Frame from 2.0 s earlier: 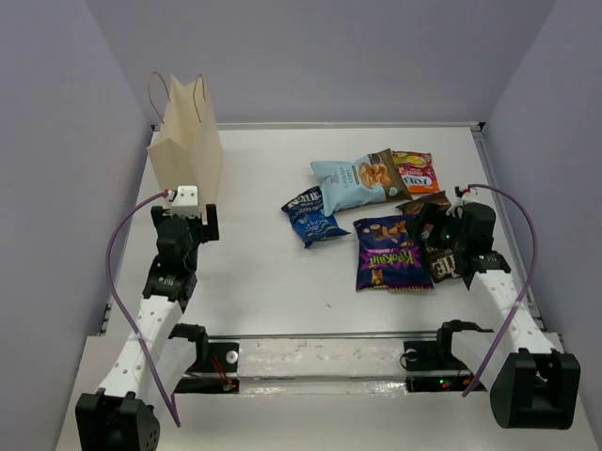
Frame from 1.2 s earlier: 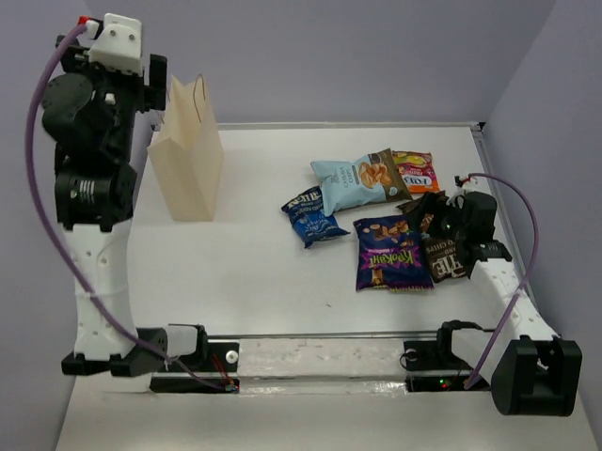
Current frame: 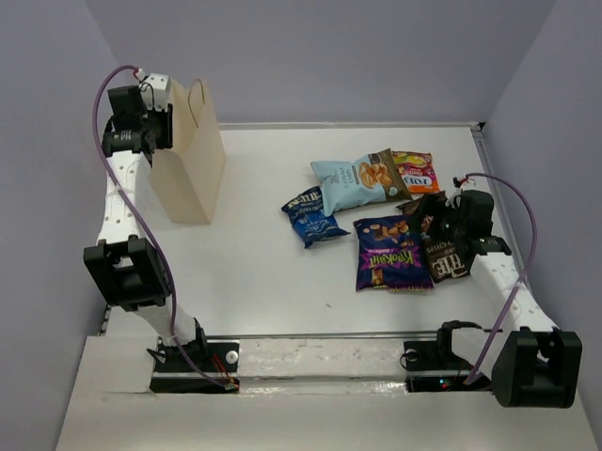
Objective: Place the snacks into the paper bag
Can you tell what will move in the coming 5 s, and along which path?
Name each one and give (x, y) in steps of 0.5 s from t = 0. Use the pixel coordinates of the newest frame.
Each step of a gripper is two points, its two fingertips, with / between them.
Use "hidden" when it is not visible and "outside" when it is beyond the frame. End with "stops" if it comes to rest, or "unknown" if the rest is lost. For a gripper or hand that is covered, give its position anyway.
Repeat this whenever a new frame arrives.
beige paper bag: (189, 155) (191, 168) (202, 185) (211, 184) (219, 182) (228, 182) (230, 183) (234, 184) stops
blue Kettle chips bag: (313, 216) (313, 216) (313, 216) (310, 223) (309, 183) (261, 56) (219, 93) (238, 126) (244, 158) (240, 175) (239, 179)
robot's left gripper: (160, 134)/(170, 135) (174, 150)/(174, 150) (186, 169)/(186, 169) (194, 168)/(194, 168) (202, 166)/(202, 166) (215, 166)/(215, 166) (214, 163)/(214, 163) stops
robot's right gripper: (406, 219)/(432, 226) (364, 215)/(389, 215) (319, 216)/(345, 218) (316, 231)/(325, 232) (319, 188)/(319, 188) (282, 50)/(282, 50) (231, 109)/(231, 109) (261, 136)/(261, 136) (242, 173)/(270, 154) (312, 80)/(348, 82) (381, 169)/(401, 193)

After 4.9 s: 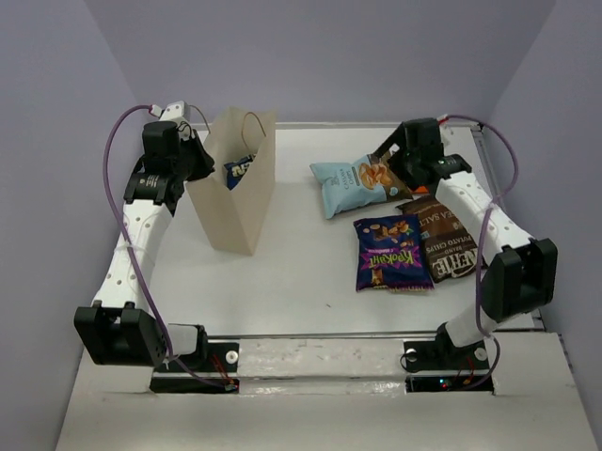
light blue cassava chips bag: (359, 183) (356, 179) (351, 163) (346, 108) (294, 69) (263, 72) (254, 97) (253, 115) (245, 139) (229, 162) (229, 162)
robot's left gripper: (213, 160)/(213, 160) (214, 160)/(214, 160) (214, 160)/(214, 160) (214, 160)/(214, 160) (216, 161)/(216, 161) (215, 160)/(215, 160) (210, 157)/(210, 157) (195, 156)/(195, 156) stops
robot's right gripper: (380, 153)/(402, 175) (375, 174)/(389, 199) (375, 169)/(375, 169) (370, 134)/(370, 134) (302, 13)/(302, 13) (272, 76)/(272, 76) (270, 97)/(270, 97) (275, 113)/(275, 113) (242, 131)/(259, 117) (276, 88)/(310, 75) (389, 210)/(420, 216)

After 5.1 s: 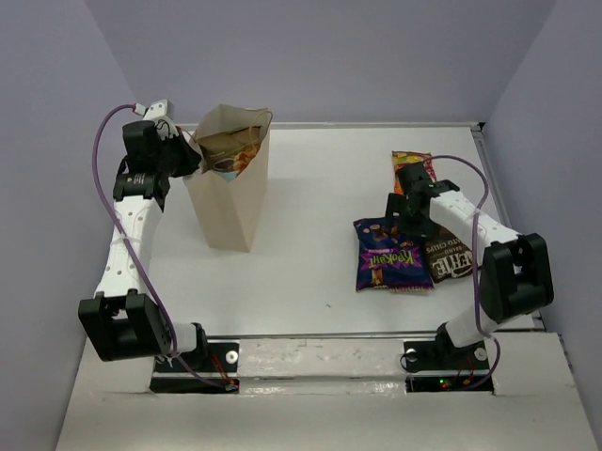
light blue cassava chips bag: (229, 162) (230, 162) (230, 162) (230, 162) (234, 170) (235, 175) stops
purple Krokant snack bag: (391, 254) (386, 245) (371, 135) (245, 45) (238, 101) (240, 125) (254, 140) (242, 142) stops
brown Kettle chips bag: (443, 237) (443, 237) (443, 237) (443, 237) (443, 237) (443, 237) (443, 237) (443, 237) (443, 237) (443, 237) (437, 223)
robot's right gripper: (391, 233)/(422, 239) (390, 243)/(390, 243) (388, 141)/(388, 142) (254, 31)/(255, 31) (235, 101)/(236, 101) (242, 126)/(242, 125) (258, 134)/(259, 133) (229, 150)/(251, 125) (310, 56)/(335, 49) (413, 179)/(445, 186) (413, 242)/(444, 238)

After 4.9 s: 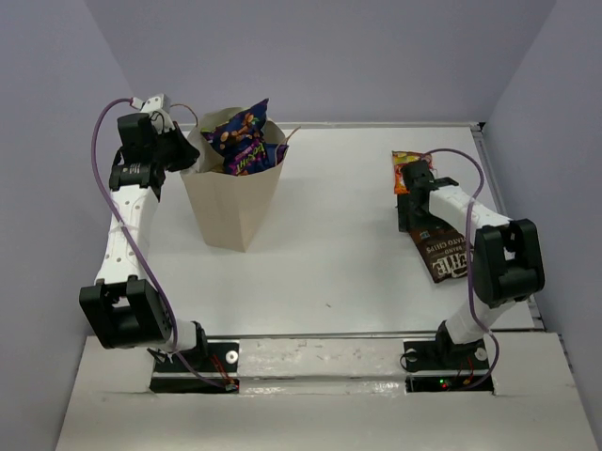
purple Krokant snack bag: (245, 142) (245, 142) (245, 142) (244, 140) (244, 137) (244, 133) (257, 138) (258, 138) hidden hidden hidden
brown Kettle chips bag: (443, 237) (415, 168) (387, 100) (337, 64) (278, 100) (219, 137) (216, 144) (213, 147) (218, 145) (224, 143) (228, 144)
robot's right gripper: (414, 231)/(445, 230) (429, 242)/(430, 241) (407, 158)/(407, 158) (288, 31)/(288, 31) (249, 136)/(249, 136) (238, 142)/(238, 142) (244, 133)/(275, 128) (202, 139)/(228, 125) (220, 142)/(220, 142) (226, 136)/(226, 136) (233, 142)/(235, 142)

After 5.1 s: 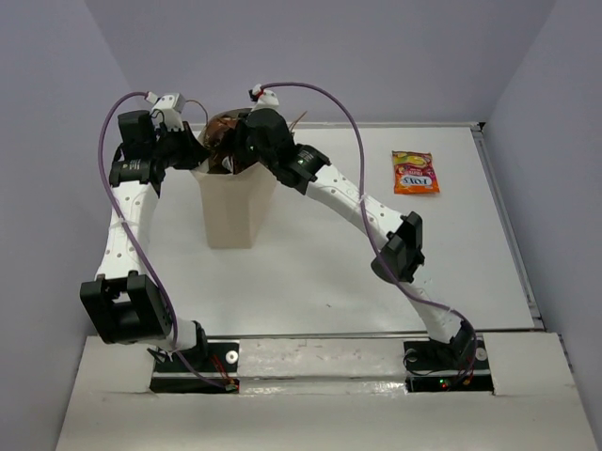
beige paper bag: (238, 177) (242, 179) (239, 186) (236, 186) (211, 190) (213, 185) (221, 183) (224, 182) (217, 182) (219, 181) (224, 180)
purple Krokant snack bag: hidden hidden (275, 161) (274, 160) (238, 210) (248, 205) (256, 203) (259, 200) (248, 200) (255, 197) (261, 197)
brown Kettle chips bag: (229, 144) (236, 150) (241, 158) (238, 159) (221, 187) (226, 184) (233, 182) (235, 181) (229, 180) (231, 176) (236, 176)
orange Fox's candy bag: (415, 173) (415, 173) (415, 173) (415, 173) (415, 173) (408, 164) (409, 156) (302, 131) (251, 160) (323, 151) (367, 192)
robot's left gripper: (209, 151)/(209, 151) (211, 149)/(211, 149) (209, 150)/(209, 150) (206, 148)/(206, 148) (215, 149)/(215, 149) (213, 143)/(213, 143) (223, 141)/(223, 141) (224, 138)/(224, 138) (219, 140)/(219, 140) (216, 137)/(216, 137) (223, 136)/(223, 136)
robot's right gripper: (233, 143)/(236, 143) (235, 161)/(261, 155) (260, 83)/(299, 78) (407, 127)/(436, 142) (422, 181)/(439, 203) (418, 168)/(424, 182) (426, 155)/(426, 155) (324, 115)/(324, 115) (249, 160)/(249, 160) (291, 136)/(291, 136) (372, 185)/(372, 185)

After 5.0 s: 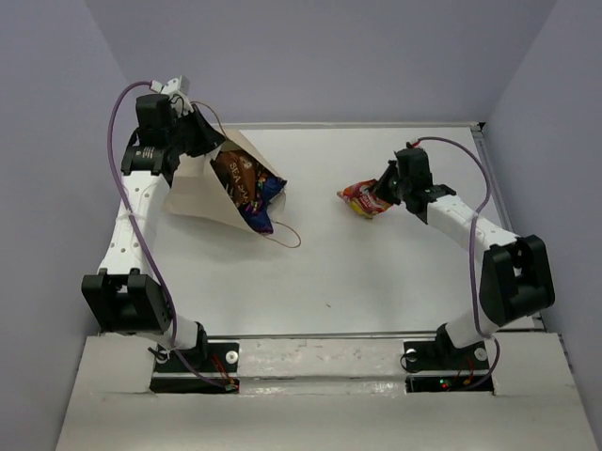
beige paper bag: (225, 180) (227, 180) (227, 180) (227, 180) (226, 180) (243, 172) (239, 182) (230, 184) (225, 182) (225, 179) (230, 183)
purple Krokant snack bag: (261, 197) (264, 199) (262, 200) (262, 200) (261, 199) (274, 164) (271, 171) (262, 173) (255, 168) (253, 160) (266, 166)
brown Kettle chips bag: (236, 177) (239, 179) (238, 179) (238, 179) (238, 178) (237, 164) (235, 171) (224, 173) (214, 169) (211, 158) (223, 162)
orange Fox's candy bag: (366, 198) (340, 205) (331, 211) stops
robot's left gripper: (224, 136)/(224, 136) (227, 137)/(227, 137) (228, 137)/(228, 137) (228, 137)/(228, 137) (227, 137)/(227, 137) (216, 139)/(216, 139) (218, 158)/(218, 158) (204, 148)/(229, 146) (170, 119)/(206, 120) (167, 104)/(196, 111) (163, 112)/(192, 118)
robot's right gripper: (371, 188)/(371, 188) (342, 156)/(372, 162) (284, 205)/(301, 205) (279, 217)/(291, 217) (276, 207)/(276, 207) (288, 155)/(288, 155) (286, 166)/(286, 166) (276, 163)/(276, 163) (276, 158)/(276, 158) (271, 150)/(272, 150) (259, 134)/(287, 136)

